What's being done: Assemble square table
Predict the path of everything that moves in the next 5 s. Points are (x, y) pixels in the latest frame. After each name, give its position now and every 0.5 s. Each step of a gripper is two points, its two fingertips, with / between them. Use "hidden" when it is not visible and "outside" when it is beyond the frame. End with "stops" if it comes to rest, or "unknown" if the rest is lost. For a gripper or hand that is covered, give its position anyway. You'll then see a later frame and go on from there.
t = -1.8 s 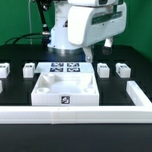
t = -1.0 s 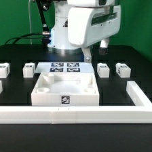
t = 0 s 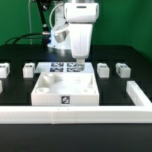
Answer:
white square tabletop: (66, 88) (66, 88) (66, 88) (66, 88) (66, 89) (67, 89) (79, 91) (98, 93) (102, 94) stops
gripper: (80, 70)/(80, 62) (78, 72)/(77, 64) (72, 79)/(72, 70) (72, 83)/(72, 74) (72, 79)/(72, 78) (72, 79)/(72, 78) (84, 81)/(84, 81) (100, 84)/(99, 83) (102, 85)/(101, 84) (103, 89)/(99, 81) (101, 83)/(100, 76)

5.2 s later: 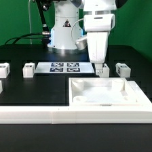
gripper: (100, 74)/(101, 68) (99, 71)/(104, 65) (100, 69)/(115, 65) (109, 68)/(130, 65) (121, 66)/(141, 63) (120, 66)/(140, 64) (116, 64)/(136, 63) (115, 65)/(134, 63) (114, 67)/(133, 66) (114, 69)/(133, 68) (117, 70)/(130, 69)

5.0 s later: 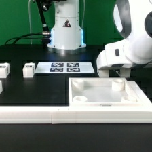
white table leg: (123, 70) (124, 70) (122, 59) (121, 55) (122, 56) (124, 54) (127, 53) (127, 53) (128, 58) (129, 67) (129, 75)
gripper: (117, 70)/(130, 69) (120, 70)/(128, 69) (118, 61)/(126, 60) (116, 55)/(126, 54) (117, 57)/(127, 55) (119, 51)/(130, 50) (120, 54)/(131, 53) (120, 54)/(132, 53) (121, 59)/(133, 58) (123, 74)/(135, 72) (123, 75)/(135, 73)

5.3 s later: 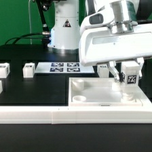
white table leg: (129, 80) (129, 82) (129, 84) stops
gripper: (122, 80)/(134, 78) (122, 84)/(134, 83) (122, 84)/(134, 83) (115, 86)/(141, 83) (114, 77)/(141, 74) (116, 71)/(143, 68) (114, 76)/(143, 71) (115, 76)/(142, 70) (116, 74)/(145, 70) (115, 76)/(143, 71) (116, 78)/(143, 73)

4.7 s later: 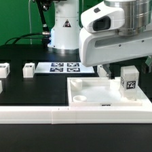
white table leg: (129, 85) (129, 85) (129, 85) (128, 83) (128, 82) (128, 82) (126, 82) (126, 82) (127, 82) (127, 82) (129, 82)
gripper: (114, 77)/(143, 72) (119, 77)/(140, 73) (122, 77)/(135, 75) (122, 74)/(135, 75) (126, 73)/(136, 76) (130, 72)/(138, 77) (125, 71)/(145, 78) (121, 73)/(148, 77) (117, 76)/(147, 74) (116, 79)/(143, 73) (119, 79)/(140, 73)

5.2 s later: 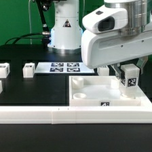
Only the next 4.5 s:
gripper: (123, 78)/(135, 75) (122, 77)/(135, 75) (123, 76)/(136, 77) (127, 75)/(137, 78) (130, 75)/(138, 79) (120, 75)/(146, 79) (118, 77)/(147, 77) (120, 76)/(147, 73) (117, 77)/(142, 72) (123, 76)/(135, 74)

